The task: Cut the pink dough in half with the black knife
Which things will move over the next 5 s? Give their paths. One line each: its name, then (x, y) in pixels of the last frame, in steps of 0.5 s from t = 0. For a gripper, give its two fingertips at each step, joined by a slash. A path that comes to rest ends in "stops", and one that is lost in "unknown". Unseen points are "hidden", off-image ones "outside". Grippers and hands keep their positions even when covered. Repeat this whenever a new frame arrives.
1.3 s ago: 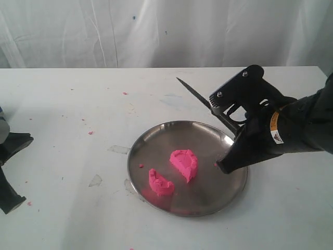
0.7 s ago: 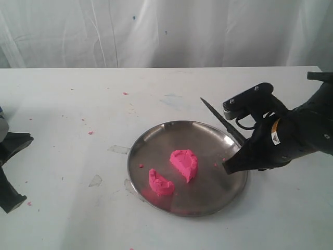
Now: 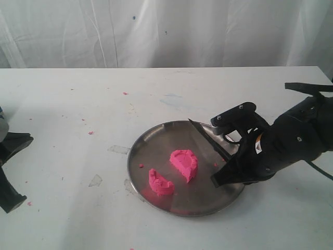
black knife: (223, 151) (221, 154) (220, 154) (215, 160) stops
robot's right gripper: (233, 176)/(242, 172) (232, 180)/(241, 176) (232, 180)/(240, 175) (230, 182)/(240, 177) (225, 182)/(242, 173) (223, 154)/(239, 146) (287, 131)/(287, 131) outside outside outside outside

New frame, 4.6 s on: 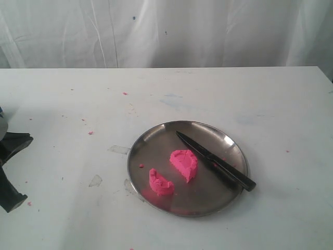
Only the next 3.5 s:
robot's left gripper: (27, 139)/(29, 140) (27, 139)/(29, 140) outside outside outside outside stops

